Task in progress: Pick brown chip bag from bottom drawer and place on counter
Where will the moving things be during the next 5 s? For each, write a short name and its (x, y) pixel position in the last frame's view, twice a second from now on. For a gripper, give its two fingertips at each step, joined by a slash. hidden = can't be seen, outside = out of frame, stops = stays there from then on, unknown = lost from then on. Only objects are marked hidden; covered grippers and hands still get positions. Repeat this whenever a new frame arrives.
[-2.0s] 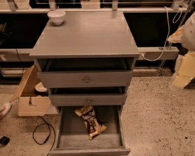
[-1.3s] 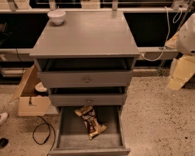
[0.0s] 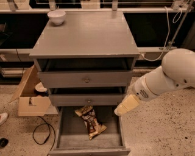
robot gripper with yellow fingers: (115, 113)/(130, 87) (114, 115)/(128, 89) (108, 121)/(122, 96) (103, 122)/(116, 100) (98, 124)/(110, 104) (98, 125)/(111, 105) (100, 128)/(112, 109) (99, 129)/(111, 112) (96, 129)/(108, 115) (91, 127)/(105, 117) (88, 126)/(101, 119)

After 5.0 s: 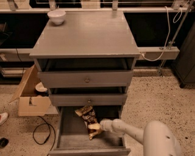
brown chip bag: (90, 122) (87, 122) (87, 121) (91, 119) (94, 119) (95, 120) (93, 115) (90, 99) (89, 88) (86, 75) (83, 50)
robot gripper with yellow fingers: (88, 126)/(101, 119) (85, 125)/(95, 120) (88, 122)/(94, 119) (92, 120)/(97, 116) (97, 120)/(101, 114) (99, 122)/(102, 115) (97, 117)/(100, 110) (95, 101)/(97, 92) (94, 90)/(95, 82) (91, 77)/(92, 67) (87, 53)/(89, 42)

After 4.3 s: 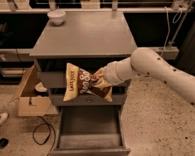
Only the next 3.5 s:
brown chip bag: (87, 83) (84, 58) (81, 33) (80, 13) (78, 12) (81, 15) (83, 22) (84, 29)
robot gripper with yellow fingers: (92, 85)/(94, 76) (88, 61)/(90, 50) (85, 36)/(87, 25) (83, 16)/(85, 5) (81, 14)/(85, 5) (83, 17)/(86, 7) (82, 21)/(87, 5) (81, 24)/(87, 2)

